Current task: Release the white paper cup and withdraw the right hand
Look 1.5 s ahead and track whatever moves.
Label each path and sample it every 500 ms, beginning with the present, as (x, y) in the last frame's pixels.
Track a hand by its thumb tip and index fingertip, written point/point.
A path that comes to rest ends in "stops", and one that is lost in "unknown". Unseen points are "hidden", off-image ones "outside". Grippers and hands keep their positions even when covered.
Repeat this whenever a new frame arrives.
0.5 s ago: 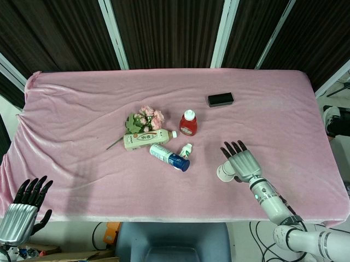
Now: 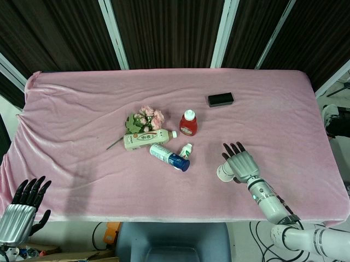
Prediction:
white paper cup: (227, 171) (237, 163) (249, 155) (249, 155)
right robot hand: (234, 178)/(223, 154) (242, 170)/(236, 148) (253, 162)/(249, 141) (265, 172)/(260, 137)

